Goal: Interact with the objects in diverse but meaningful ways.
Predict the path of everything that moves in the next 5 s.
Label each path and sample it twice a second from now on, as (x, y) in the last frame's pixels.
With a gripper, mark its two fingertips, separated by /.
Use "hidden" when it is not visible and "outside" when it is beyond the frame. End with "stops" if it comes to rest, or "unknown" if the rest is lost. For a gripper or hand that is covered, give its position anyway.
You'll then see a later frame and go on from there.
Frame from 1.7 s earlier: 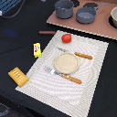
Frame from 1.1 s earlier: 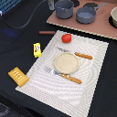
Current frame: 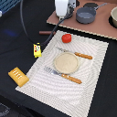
red tomato: (67, 38) (67, 38) (67, 38) (67, 38) (67, 38) (67, 38) (67, 38) (72, 33) (76, 29) (75, 33) (73, 44)
gripper: (62, 18)/(62, 8) (63, 20)/(62, 10) (66, 26)/(65, 16) (67, 33)/(66, 23) (66, 38)/(65, 28) (66, 41)/(65, 31) (66, 40)/(65, 35) (72, 36)/(71, 30) (77, 29)/(76, 23) (75, 36)/(74, 29) (72, 47)/(73, 39)

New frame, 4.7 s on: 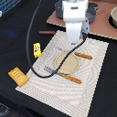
red tomato: (74, 37) (72, 49) (72, 57) (72, 57) (70, 59) stops
gripper: (73, 40)/(73, 33) (72, 51)/(73, 43) (72, 59)/(73, 51) (71, 58)/(73, 51) (69, 61)/(70, 53) (68, 62)/(69, 54) (68, 65)/(70, 52) (71, 61)/(73, 48) (67, 54)/(70, 40) (55, 58)/(60, 43) (39, 66)/(48, 50)

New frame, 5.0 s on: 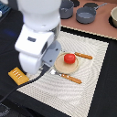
golden rectangular pastry: (19, 77) (19, 77) (19, 77) (19, 77) (19, 77) (19, 77) (19, 77) (18, 77) (18, 78) (21, 78) (30, 75)
gripper: (39, 66)/(48, 50) (23, 69)/(35, 53) (9, 69)/(24, 54) (7, 74)/(23, 58) (10, 78)/(25, 63) (12, 80)/(25, 65) (12, 82)/(25, 68) (11, 83)/(24, 69) (12, 81)/(20, 73) (16, 82)/(25, 74) (25, 79)/(35, 70)

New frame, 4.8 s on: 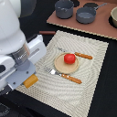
golden rectangular pastry: (26, 76) (36, 74) (43, 80) (50, 85) (53, 88) (53, 90) stops
gripper: (21, 80)/(31, 71) (30, 78)/(41, 70) (38, 81)/(50, 74) (44, 88)/(55, 83) (46, 91)/(58, 86) (42, 92)/(59, 85) (46, 91)/(65, 83) (47, 77)/(68, 68) (48, 60)/(68, 51) (46, 51)/(65, 42) (44, 44)/(63, 35)

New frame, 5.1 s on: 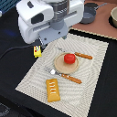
gripper: (44, 42)/(62, 34) (41, 38)/(58, 30) (38, 36)/(55, 28) (36, 37)/(52, 30) (34, 39)/(50, 33) (32, 41)/(47, 34) (30, 43)/(44, 37) (27, 45)/(42, 40) (27, 47)/(42, 44) (28, 50)/(39, 48) (30, 50)/(36, 49)

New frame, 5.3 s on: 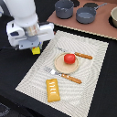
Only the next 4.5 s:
small yellow snack packet: (36, 48) (46, 31) (57, 24) (64, 27) (71, 32) (70, 36) (69, 39) (68, 41) (67, 42) (67, 42)
gripper: (32, 45)/(38, 44) (41, 29)/(48, 27) (52, 23)/(59, 21) (60, 26)/(66, 24) (66, 31)/(73, 28) (68, 34)/(73, 31) (65, 38)/(71, 36) (62, 41)/(71, 37) (61, 37)/(73, 31) (56, 29)/(65, 22)

